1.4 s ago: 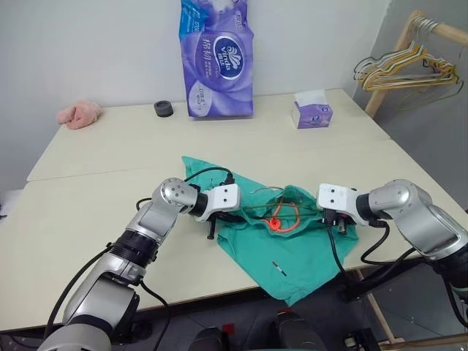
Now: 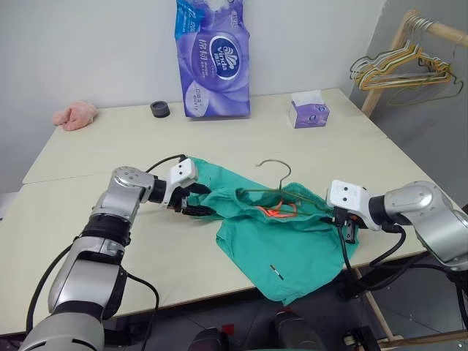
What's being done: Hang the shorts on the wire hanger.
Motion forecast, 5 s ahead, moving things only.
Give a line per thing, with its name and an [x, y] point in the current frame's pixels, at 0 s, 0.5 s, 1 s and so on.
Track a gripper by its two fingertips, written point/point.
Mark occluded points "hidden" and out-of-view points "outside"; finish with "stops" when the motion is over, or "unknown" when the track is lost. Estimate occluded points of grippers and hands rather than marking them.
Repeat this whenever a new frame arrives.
green shorts: [275, 230] [275, 229] [277, 230] [279, 230] [284, 228] [321, 219] [401, 206] [447, 197] [452, 213] stops
olive wire hanger: [282, 197] [283, 194] [288, 194] [291, 190] [302, 186] [369, 163] [457, 146] hidden hidden hidden hidden
left gripper: [211, 191]/[216, 212] [216, 186]/[221, 202] [216, 177]/[216, 181] [219, 171]/[221, 181] [220, 161]/[229, 182] [263, 155]/[273, 179] [338, 143]/[347, 178] [390, 138]/[398, 184] [398, 136]/[407, 182] [417, 140]/[424, 189] [411, 138]/[418, 186]
right gripper: [320, 220]/[321, 217] [324, 220]/[325, 217] [329, 222]/[330, 219] [329, 221]/[331, 218] [334, 223]/[336, 220] [376, 225]/[378, 222] [449, 224]/[450, 222] outside outside outside outside

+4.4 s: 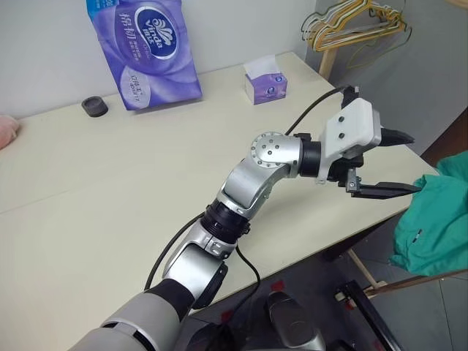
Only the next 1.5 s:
green shorts: [452, 216] [451, 215] [445, 206] [467, 282]
left gripper: [415, 140]/[423, 189] [424, 139]/[431, 190] [357, 133]/[369, 170] [184, 156]/[217, 158]
right gripper: outside outside [452, 144]/[461, 139] [312, 156]/[344, 144]

